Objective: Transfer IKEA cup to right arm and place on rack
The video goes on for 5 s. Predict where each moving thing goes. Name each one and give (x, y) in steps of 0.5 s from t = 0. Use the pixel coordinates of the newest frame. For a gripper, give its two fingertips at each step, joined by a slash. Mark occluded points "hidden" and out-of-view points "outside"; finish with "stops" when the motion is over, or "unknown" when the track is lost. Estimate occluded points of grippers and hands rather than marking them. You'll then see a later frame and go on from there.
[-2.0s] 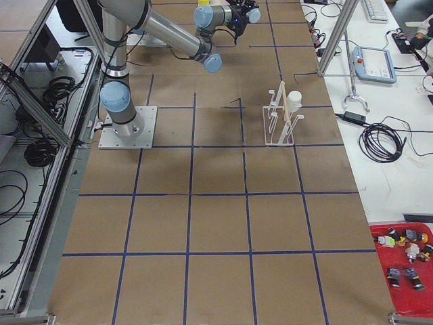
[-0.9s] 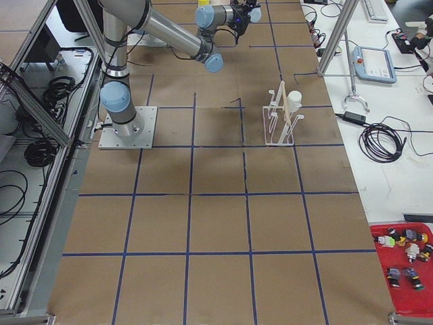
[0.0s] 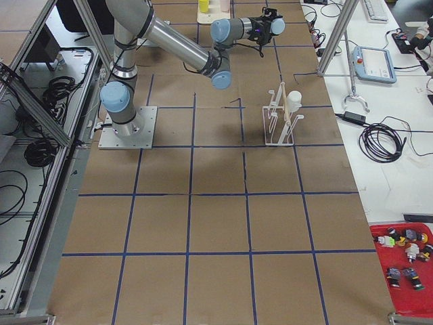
light blue cup: (277, 26) (287, 41) (296, 59) (304, 83) (308, 100) (307, 105) (307, 110) (304, 114) (302, 118) (299, 122) (298, 123)
robot's left gripper: outside (252, 1)/(250, 7) (253, 9)/(251, 19) outside/(239, 6) outside outside outside outside stops
robot's right gripper: (282, 18)/(278, 33) (290, 31)/(293, 46) (298, 52)/(304, 64) (307, 77)/(312, 89) (310, 94)/(315, 105) (310, 102)/(315, 113) (309, 105)/(314, 117) (307, 106)/(312, 118) (305, 107)/(310, 118) (303, 104)/(310, 120) (305, 100)/(312, 116)

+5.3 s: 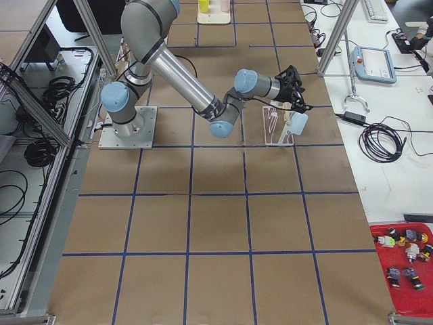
robot's right gripper: (306, 92)/(313, 108) (298, 83)/(303, 101) (277, 76)/(279, 92) (250, 57)/(255, 72) (236, 46)/(239, 60) (235, 46)/(232, 60) stops

